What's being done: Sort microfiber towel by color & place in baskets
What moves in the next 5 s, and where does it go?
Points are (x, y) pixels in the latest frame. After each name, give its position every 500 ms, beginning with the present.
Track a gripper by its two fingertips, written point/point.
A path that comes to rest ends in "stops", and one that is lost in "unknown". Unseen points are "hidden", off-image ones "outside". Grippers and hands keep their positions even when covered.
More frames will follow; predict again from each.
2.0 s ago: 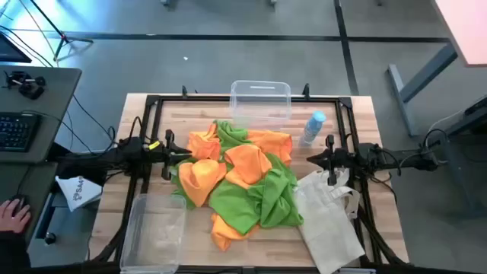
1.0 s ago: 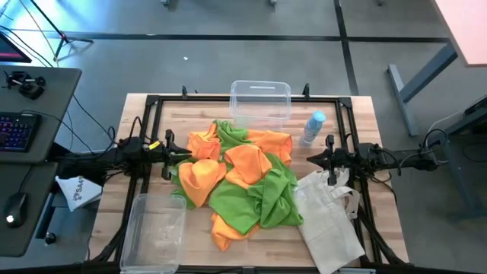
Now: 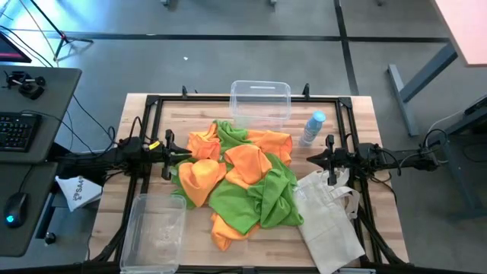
orange microfiber towel: (204, 144) (204, 144) (204, 144) (204, 144) (204, 144) (204, 144) (204, 144) (204, 144) (206, 142) (203, 142) (184, 158)
robot's left gripper: (192, 153)/(192, 156) (192, 151)/(192, 153) (191, 146)/(191, 148) (200, 139)/(200, 139) (213, 139)/(214, 143) (199, 141)/(202, 145) (200, 144)/(203, 149) (202, 146)/(202, 147) (201, 138)/(201, 138) (196, 135)/(196, 135) (187, 130)/(187, 130)

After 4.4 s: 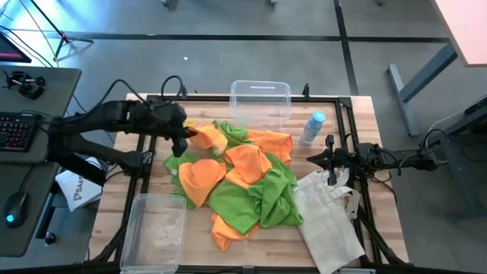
orange microfiber towel: (207, 139) (188, 155) (169, 171) (160, 189) (133, 221) (136, 240) (160, 237) (163, 236) stops
robot's left gripper: (196, 133)/(196, 133) (192, 131)/(192, 131) (163, 149)/(163, 149) (140, 183)/(140, 183) (98, 218)/(98, 218) (115, 236)/(115, 236) (143, 227)/(143, 227) (153, 231)/(153, 231) (159, 229)/(159, 230) (152, 230)/(151, 238) (153, 223)/(151, 232)

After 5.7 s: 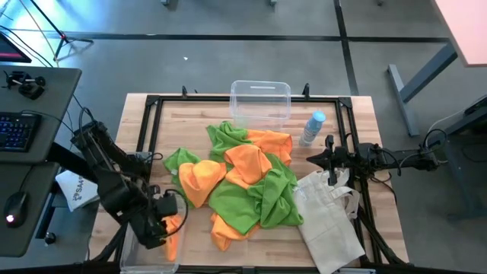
green microfiber towel: (275, 195) (275, 195) (275, 195) (275, 195) (275, 195) (275, 195) (275, 195) (275, 194) (275, 176) (265, 132) (258, 97)
robot's left gripper: (166, 217)/(167, 225) (188, 190)/(189, 198) (195, 158)/(195, 166) (185, 155)/(185, 162) (181, 152)/(181, 159) (181, 154)/(180, 162) (181, 154)/(180, 162) (181, 154)/(180, 161) (181, 153)/(181, 160) (184, 145)/(185, 152) (184, 138)/(186, 144)
robot's right gripper: (307, 159)/(307, 159) (309, 153)/(309, 153) (305, 140)/(305, 140) (289, 164)/(289, 164) (283, 188)/(289, 188) (275, 194)/(284, 195) (273, 194)/(280, 195) (273, 193)/(276, 193) (276, 175)/(276, 175) (269, 123)/(269, 123) (265, 79)/(265, 79)

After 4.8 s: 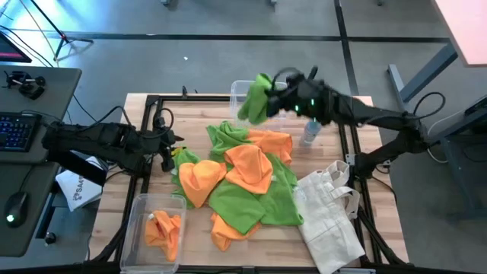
green microfiber towel: (256, 100) (259, 93) (258, 101) (260, 105) stops
robot's left gripper: (184, 140)/(186, 147) (183, 135)/(186, 141) (182, 133)/(185, 139) (182, 133)/(185, 139) (182, 133)/(185, 139) (183, 135)/(185, 141) (184, 137)/(186, 143) (195, 153)/(198, 158) (195, 168)/(200, 170) (193, 180)/(200, 182) (201, 182)/(201, 182)
robot's right gripper: (266, 90)/(266, 90) (260, 83)/(260, 83) (255, 95)/(255, 95) (259, 104)/(259, 104) (261, 107)/(266, 105) (267, 101)/(273, 98) (263, 137)/(266, 135) (283, 154)/(285, 153) (285, 162)/(286, 160) (286, 168)/(287, 165) (288, 177)/(289, 175)

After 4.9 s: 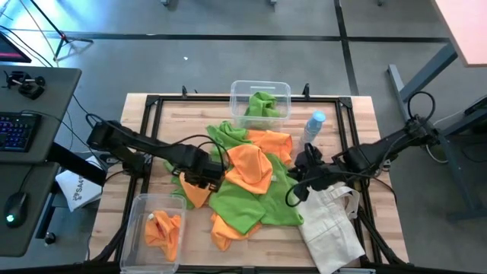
orange microfiber towel: (200, 182) (207, 174) (194, 178) (166, 210) (142, 235) (145, 236) (155, 231) (162, 236) stops
robot's left gripper: (199, 183)/(202, 185) (200, 170)/(200, 170) (181, 175)/(181, 175) (138, 219)/(138, 219) (92, 248)/(92, 248) (99, 245)/(99, 245) (139, 225)/(139, 225) (158, 230)/(158, 230) (162, 234)/(162, 234) (155, 237)/(155, 242) (154, 228)/(155, 233)
robot's right gripper: (287, 175)/(288, 172) (290, 180)/(291, 177) (294, 186)/(295, 184) (288, 200)/(290, 198) (283, 205)/(284, 203) (282, 202)/(283, 200) (282, 202)/(283, 200) (282, 202)/(283, 199) (282, 201)/(283, 199) (282, 201)/(283, 199) (280, 194)/(281, 191)

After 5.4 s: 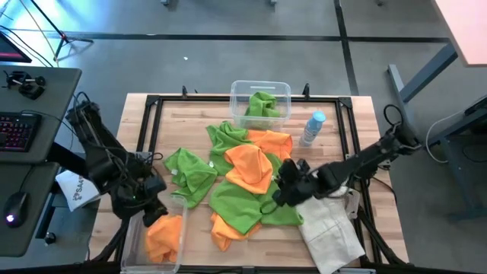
green microfiber towel: (279, 193) (279, 193) (279, 193) (278, 193) (278, 193) (278, 193) (273, 170) (266, 143) (260, 118) (258, 104) (255, 91)
robot's left gripper: (166, 210)/(167, 213) (188, 182)/(188, 182) (193, 161)/(193, 161) (188, 151)/(188, 151) (188, 151)/(188, 151) (188, 151)/(188, 151) (188, 151)/(188, 151) (188, 151)/(188, 151) (188, 149)/(188, 149) (187, 149)/(187, 149) (187, 145)/(187, 145)
robot's right gripper: (274, 180)/(276, 177) (262, 174)/(266, 169) (278, 181)/(285, 178) (285, 194)/(293, 192) (280, 203)/(287, 202) (284, 202)/(285, 202) (286, 184)/(286, 184) (279, 133)/(279, 133) (273, 96)/(273, 96) (271, 61)/(271, 61) (259, 66)/(259, 66)

